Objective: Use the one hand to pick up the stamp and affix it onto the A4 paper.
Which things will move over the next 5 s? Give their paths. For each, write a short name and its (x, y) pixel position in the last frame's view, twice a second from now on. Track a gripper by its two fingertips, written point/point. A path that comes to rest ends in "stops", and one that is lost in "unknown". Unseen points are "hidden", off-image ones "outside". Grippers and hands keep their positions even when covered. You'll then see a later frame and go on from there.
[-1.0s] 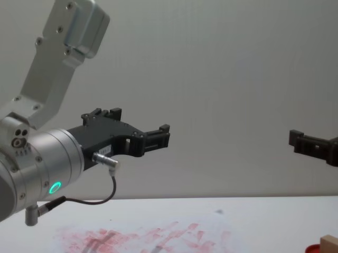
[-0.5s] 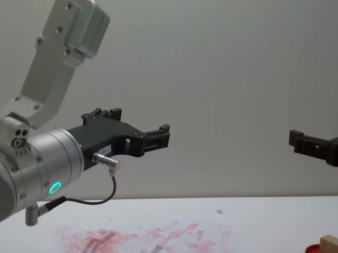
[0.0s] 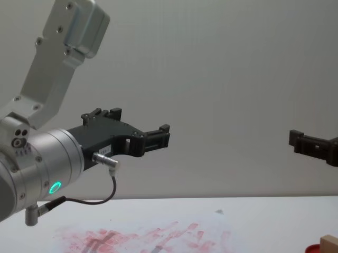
wooden stamp: (335, 250) (335, 250) (335, 250) (335, 250) (335, 250) (335, 250) (335, 250) (336, 249) (312, 226) (261, 219) (231, 240)
right gripper: (293, 137)/(337, 122) (299, 139)/(337, 125) (320, 172)/(337, 161) (335, 230)/(326, 210) (333, 248)/(335, 235) (330, 251)/(337, 242) (336, 251)/(337, 245) (337, 251)/(337, 245) (313, 227)/(327, 220) (264, 221)/(278, 214) (234, 241)/(248, 235)

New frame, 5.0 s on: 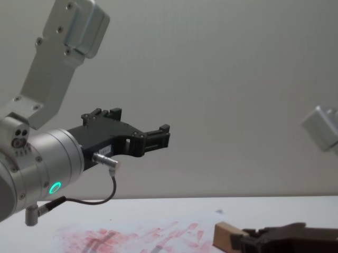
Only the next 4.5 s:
wooden stamp: (231, 240) (219, 251) (217, 246) (257, 242) (296, 238) (336, 233) (336, 237) (331, 239) (327, 245) (328, 245)
right gripper: (234, 241)/(248, 235) (222, 252)/(236, 248) (219, 247)/(233, 241) outside outside outside outside (332, 238)/(337, 232) (323, 240)/(337, 233) (315, 243)/(337, 232)

